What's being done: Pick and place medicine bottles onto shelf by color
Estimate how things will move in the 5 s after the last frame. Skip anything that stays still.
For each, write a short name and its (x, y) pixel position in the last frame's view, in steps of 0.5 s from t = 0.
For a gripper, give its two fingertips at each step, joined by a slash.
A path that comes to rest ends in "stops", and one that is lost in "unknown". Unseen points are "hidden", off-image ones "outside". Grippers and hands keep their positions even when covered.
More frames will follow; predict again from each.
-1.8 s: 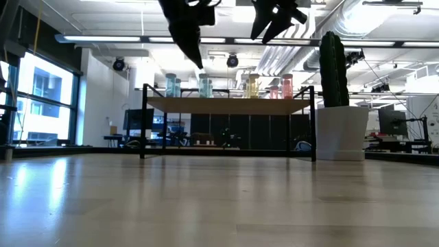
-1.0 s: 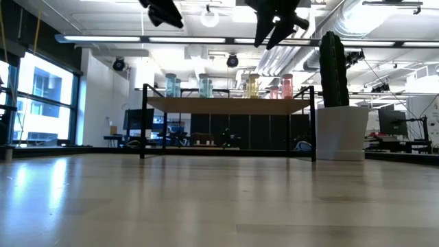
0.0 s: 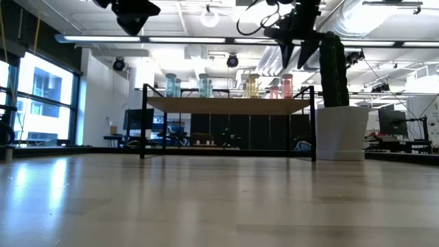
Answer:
robot's right gripper: (285, 69)/(297, 70) (294, 72)/(300, 72) (296, 75)/(296, 75) (296, 83)/(296, 83) (295, 84)/(295, 84) (296, 84)/(296, 84) (291, 84)/(291, 84) (296, 86)/(296, 86) (294, 90)/(294, 90) stops

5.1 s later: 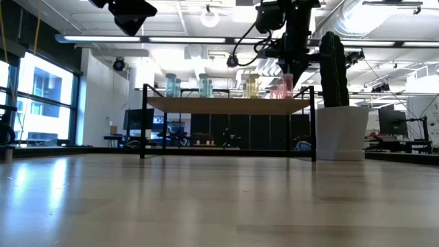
robot's left gripper: (155, 12)/outside (155, 12)/outside (154, 13)/(146, 0) (151, 9)/outside outside (121, 11)/(113, 0) (103, 27)/(92, 16) (96, 42)/(86, 32) (95, 48)/(85, 39) stops
robot's right gripper: (290, 91)/(290, 91) (294, 91)/(294, 91) (292, 83)/(292, 83) (296, 80)/(296, 80) (280, 62)/(280, 62) (255, 37)/(255, 37) (266, 43)/(266, 43) (306, 38)/(306, 38) (337, 24)/(337, 24) (351, 41)/(351, 41) (351, 55)/(351, 55)

